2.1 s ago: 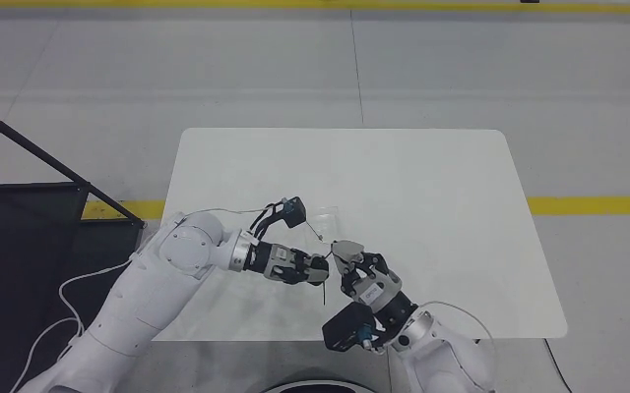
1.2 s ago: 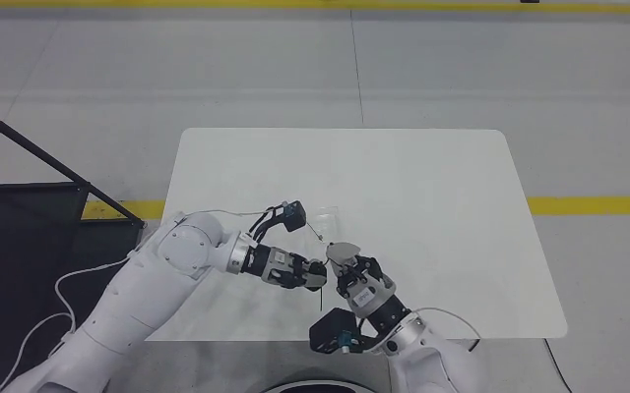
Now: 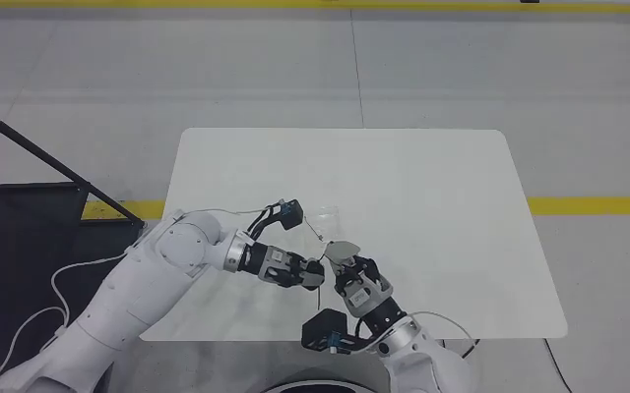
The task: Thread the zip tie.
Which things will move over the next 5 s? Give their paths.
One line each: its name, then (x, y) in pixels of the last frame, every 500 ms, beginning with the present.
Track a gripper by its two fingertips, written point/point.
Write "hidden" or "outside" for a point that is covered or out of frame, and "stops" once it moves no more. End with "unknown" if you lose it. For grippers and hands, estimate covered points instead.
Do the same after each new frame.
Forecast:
black zip tie: (320, 278) (318, 275) (316, 271) (314, 268) (313, 264) stops
robot's left gripper: (325, 280)/(325, 281) (323, 271)/(323, 271) (322, 265)/(322, 266) (322, 264)/(323, 264) (321, 256)/(321, 256) (322, 254)/(322, 254) (322, 256)/(322, 257) stops
robot's right gripper: (328, 242)/(328, 242) (313, 255)/(313, 254) (302, 272)/(303, 272) (300, 278)/(300, 277) (299, 278)/(299, 278) (299, 276)/(299, 276) (304, 268)/(305, 267) (312, 257)/(312, 257) stops

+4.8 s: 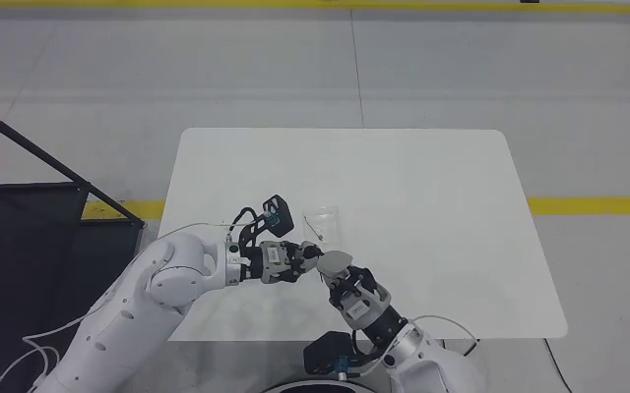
black zip tie: (319, 263) (317, 262) (316, 259) (313, 257) (311, 253) (310, 249) (311, 251) (314, 255) (316, 257) (314, 253) (312, 248)
robot's left gripper: (323, 258)/(323, 258) (324, 259)/(324, 260) (323, 255)/(324, 255) (321, 250)/(321, 250) (317, 241)/(317, 242) (311, 234)/(312, 234) (316, 240)/(316, 240) (323, 252)/(324, 252) (327, 258)/(327, 258) (317, 241)/(318, 241) (315, 237)/(315, 237)
robot's right gripper: (318, 254)/(319, 254) (311, 254)/(311, 254) (313, 252)/(314, 251) (303, 261)/(304, 261) (299, 266)/(299, 265) (298, 269)/(298, 268) (297, 268)/(298, 268) (308, 255)/(308, 255) (317, 245)/(318, 245) (306, 259)/(315, 249) (299, 273)/(320, 247)

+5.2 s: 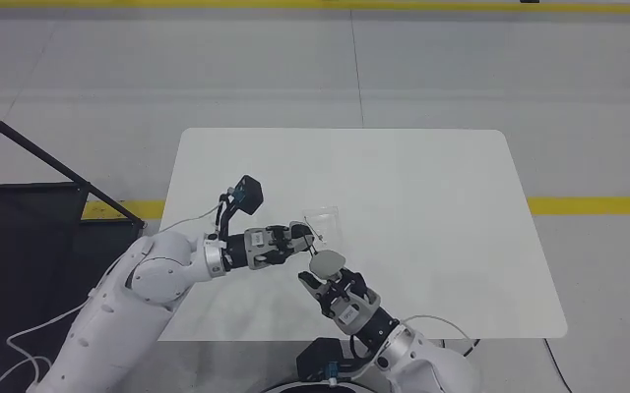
black zip tie: (311, 246) (311, 246) (311, 246) (313, 246) (314, 245) (315, 244) (315, 242) (314, 240) (312, 237) (309, 234) (307, 231)
robot's left gripper: (315, 236)/(315, 237) (316, 240)/(316, 240) (318, 242)/(318, 243) (319, 244)/(319, 244) (321, 247)/(321, 247) (320, 243)/(320, 243) (318, 236)/(318, 237) (319, 236)/(319, 236) (325, 241)/(325, 242) (319, 232)/(320, 232) (308, 221)/(308, 222)
robot's right gripper: (298, 276)/(318, 250) (307, 264)/(317, 250) (305, 261)/(315, 247) (311, 252)/(312, 250) (312, 250)/(312, 250) (312, 250)/(312, 250) (313, 249)/(313, 249) (314, 248)/(315, 247) (315, 246)/(316, 246) (308, 259)/(335, 231) (313, 274)/(370, 218)

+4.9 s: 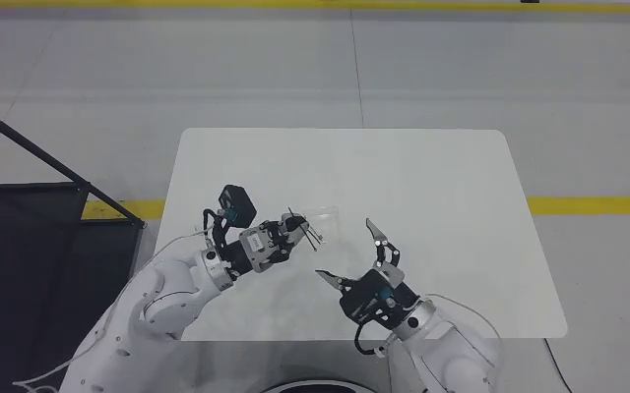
black zip tie: (306, 231) (309, 233) (311, 235) (311, 234) (310, 234) (316, 232) (315, 251) (313, 255) (312, 264) stops
robot's left gripper: (309, 222)/(309, 223) (311, 224)/(311, 225) (316, 227)/(316, 228) (317, 229)/(318, 229) (312, 221)/(322, 239) (297, 226)/(307, 257) (282, 222)/(264, 249) (283, 220)/(263, 249) (298, 229)/(284, 234) (303, 236)/(294, 237) (308, 240)/(301, 241)
robot's right gripper: (315, 274)/(371, 217) (305, 285)/(352, 225) (308, 261)/(331, 227) (317, 244)/(318, 243) (321, 242)/(321, 241) (329, 240)/(330, 240) (323, 262)/(323, 261) (324, 261)/(324, 261) (323, 269)/(323, 269) stops

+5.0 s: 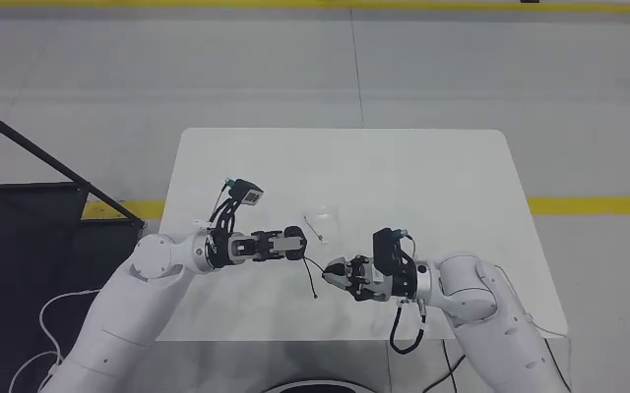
black zip tie: (311, 267) (312, 267) (311, 260) (310, 253) (310, 251) (311, 253) (313, 255) (310, 255) (300, 246) (323, 219) (327, 223)
robot's left gripper: (308, 240)/(301, 241) (305, 242)/(305, 242) (298, 229)/(297, 229) (296, 225)/(296, 225) (295, 226)/(295, 226) (295, 226)/(295, 226) (295, 226)/(295, 226) (295, 225)/(295, 225) (288, 225)/(269, 223) (247, 214)/(212, 211) (247, 214)/(212, 211)
robot's right gripper: (321, 274)/(321, 273) (321, 273)/(321, 273) (323, 277)/(323, 276) (327, 279)/(327, 278) (331, 281)/(331, 280) (331, 286)/(330, 286) (335, 293)/(335, 293) (333, 290)/(333, 290) (314, 265)/(314, 265) (339, 245)/(339, 245) (341, 252)/(341, 252)

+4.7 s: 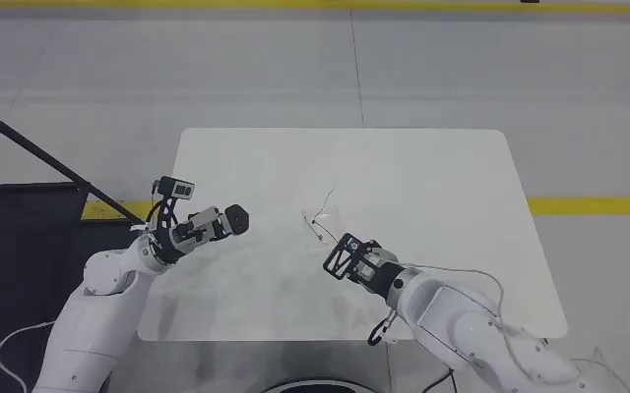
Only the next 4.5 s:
black zip tie: (323, 219) (331, 226) (327, 220) (322, 214) (318, 215) (312, 217) (321, 229) (333, 237) stops
clear plastic tray: (321, 227) (321, 227) (321, 227) (321, 227) (321, 227) (321, 228) (325, 236) (329, 242) stops
short black zip tie: (313, 229) (313, 229) (313, 229) (313, 229) (313, 229) (313, 230) (315, 238) (316, 245) stops
robot's right gripper: (339, 244)/(339, 244) (351, 252)/(351, 251) (345, 239)/(345, 238) (336, 231)/(336, 231) (330, 235)/(330, 234) (330, 241)/(331, 235) (330, 250)/(335, 226) (330, 249)/(336, 227) (337, 245)/(354, 222) (352, 241)/(422, 206)

